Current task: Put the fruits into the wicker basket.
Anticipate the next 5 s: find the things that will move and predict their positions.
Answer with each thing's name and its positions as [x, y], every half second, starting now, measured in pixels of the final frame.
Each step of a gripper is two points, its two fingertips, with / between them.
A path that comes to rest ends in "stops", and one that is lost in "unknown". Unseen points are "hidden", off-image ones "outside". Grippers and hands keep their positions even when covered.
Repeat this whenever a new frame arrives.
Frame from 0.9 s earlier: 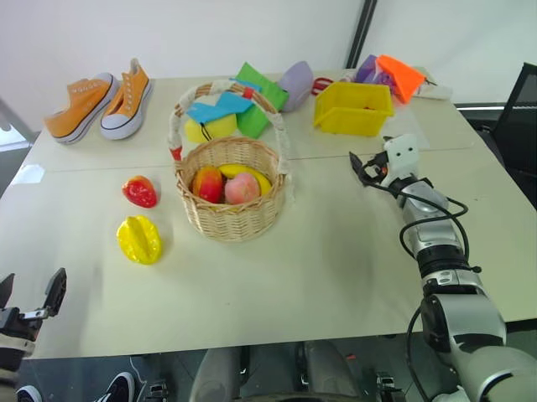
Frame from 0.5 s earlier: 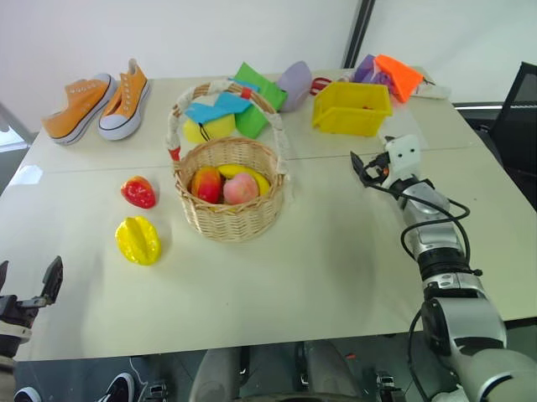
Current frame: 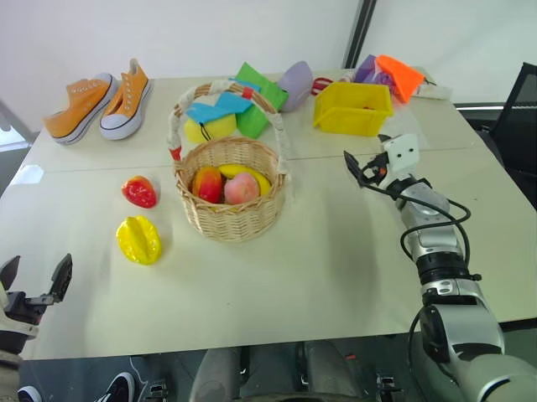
yellow starfruit: [139, 240] [139, 240] [139, 240] [139, 240] [144, 234] [140, 221] [184, 178] [222, 153] [222, 175] [222, 179] [222, 179]
left gripper: [19, 255]/[70, 253] [53, 246]/[100, 243] [86, 237]/[131, 233] [114, 234]/[156, 229] [123, 232]/[163, 228] [119, 221]/[158, 219] [163, 172]/[198, 180] [183, 151]/[216, 160] [135, 179]/[170, 191] [103, 178]/[142, 175] [110, 172]/[149, 165]
right gripper: [344, 151]/[378, 135] [331, 176]/[354, 149] [317, 200]/[330, 162] [306, 220]/[311, 173] [304, 223]/[309, 175] [303, 223]/[308, 175] [308, 206]/[318, 161] [312, 197]/[325, 153] [310, 207]/[320, 161] [302, 209]/[310, 162] [298, 207]/[307, 160]

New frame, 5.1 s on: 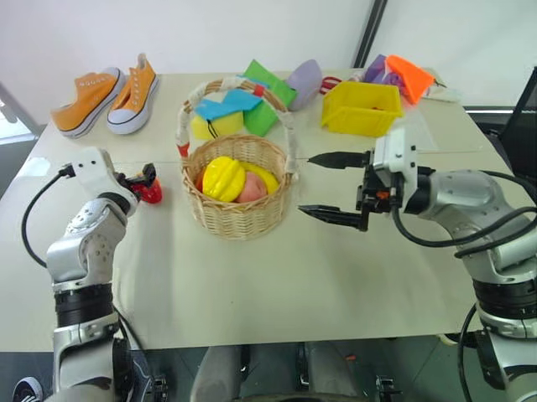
yellow starfruit: [222, 179] [222, 179] [222, 179] [227, 178] [222, 179] [216, 180] [216, 180] [229, 179] [295, 173] [361, 167] [378, 165]
red and yellow wax apple: [145, 188] [145, 188] [141, 188] [170, 188] [259, 182] [253, 193] [253, 193] [267, 193] [334, 191] [400, 190] [416, 191]
wicker basket: [237, 174] [237, 174] [237, 174] [242, 173] [236, 174] [230, 176] [230, 176] [244, 174] [317, 167] [389, 161] [407, 160]
red-orange mango: [213, 184] [213, 184] [213, 184] [216, 183] hidden [206, 185] [206, 185] [218, 183] [283, 174] [348, 165] [365, 163]
pink peach: [248, 188] [248, 188] [248, 188] [253, 188] [247, 188] [241, 188] [241, 188] [254, 187] [318, 180] [383, 174] [400, 173]
yellow banana: [254, 175] [254, 175] [254, 175] [259, 174] [253, 175] [248, 175] [248, 175] [262, 174] [327, 168] [393, 162] [410, 164]
left gripper: [113, 171]/[152, 164] [120, 179]/[158, 175] [126, 181]/[150, 177] [154, 168]/[188, 182] [223, 142]/[258, 153] [178, 170]/[209, 199] [116, 194]/[151, 220] [92, 205]/[128, 232] [154, 192]/[182, 223] [215, 179]/[235, 214] [225, 180]/[243, 214]
right gripper: [298, 207]/[307, 160] [299, 205]/[309, 158] [299, 204]/[309, 157] [309, 188]/[326, 147] [308, 192]/[326, 150] [298, 173]/[322, 142] [275, 161]/[301, 138] [284, 150]/[299, 138] [364, 144]/[379, 134] [444, 138]/[458, 131] [459, 143]/[490, 138]

